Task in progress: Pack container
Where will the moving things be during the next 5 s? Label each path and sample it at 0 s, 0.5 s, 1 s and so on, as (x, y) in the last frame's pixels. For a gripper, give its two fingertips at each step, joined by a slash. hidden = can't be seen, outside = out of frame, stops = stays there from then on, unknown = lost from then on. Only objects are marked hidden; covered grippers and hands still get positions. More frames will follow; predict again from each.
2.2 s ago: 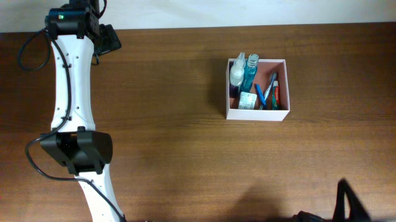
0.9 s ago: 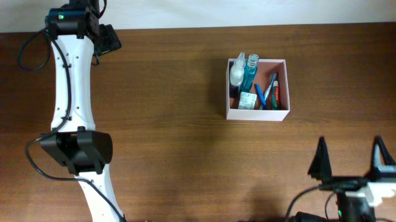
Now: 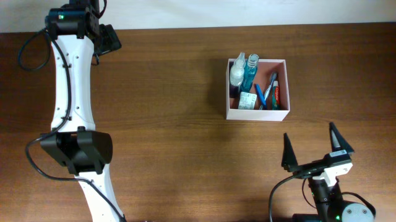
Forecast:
robot's right gripper: (285, 133)/(324, 124) (274, 137)/(310, 126) (272, 138)/(306, 127) (266, 141)/(298, 130) (265, 141)/(296, 130) (274, 134)/(309, 124) (274, 133)/(310, 124) (268, 139)/(300, 130) stops

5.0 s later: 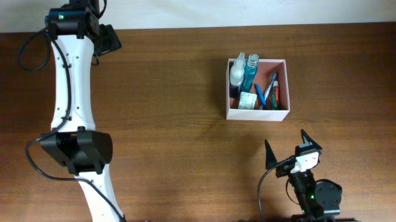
robot's left gripper: (79, 59)/(110, 47) (88, 68)/(118, 56) (88, 19)/(124, 20) (82, 20)/(122, 23) (82, 58)/(123, 61) (85, 96)/(125, 98) (82, 112)/(123, 114) (80, 126)/(121, 125) (79, 133)/(120, 132) (79, 134)/(120, 132) (89, 135)/(126, 133)

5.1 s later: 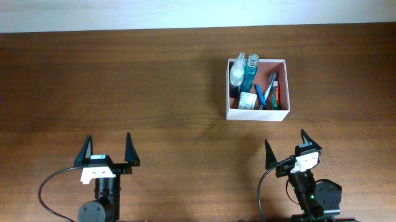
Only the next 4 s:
robot's left gripper: (91, 135)/(127, 133) (97, 143)/(131, 140) (91, 144)/(125, 140) stops

